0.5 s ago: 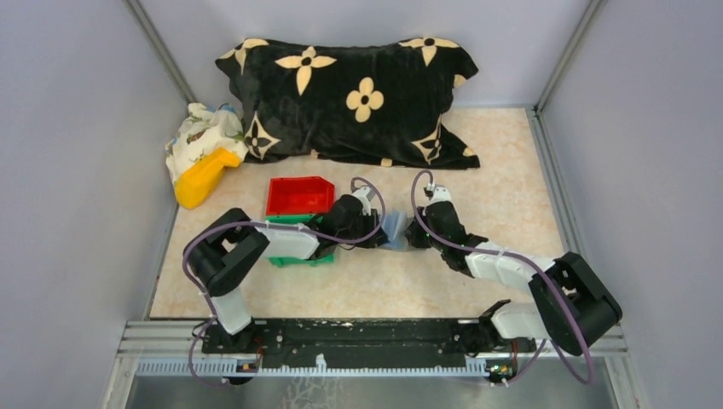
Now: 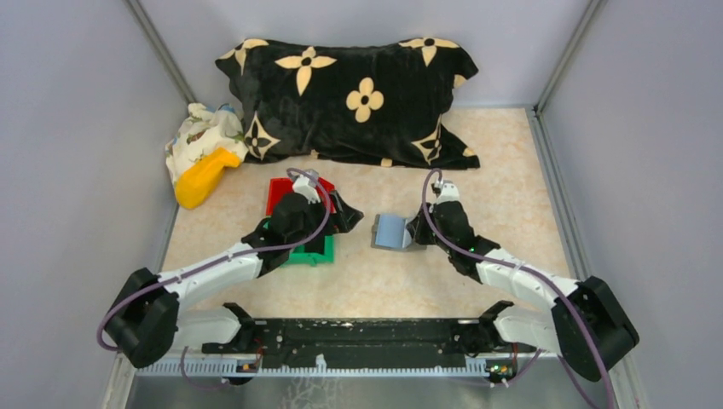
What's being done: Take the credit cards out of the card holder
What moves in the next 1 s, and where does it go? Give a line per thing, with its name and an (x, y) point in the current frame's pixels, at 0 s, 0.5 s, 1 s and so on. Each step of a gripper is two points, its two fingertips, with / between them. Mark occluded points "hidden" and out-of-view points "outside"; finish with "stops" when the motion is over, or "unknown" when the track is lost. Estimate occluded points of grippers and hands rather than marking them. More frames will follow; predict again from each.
robot's left gripper: (339, 216)/(362, 214) (321, 208)/(345, 206) (310, 209)/(335, 207)

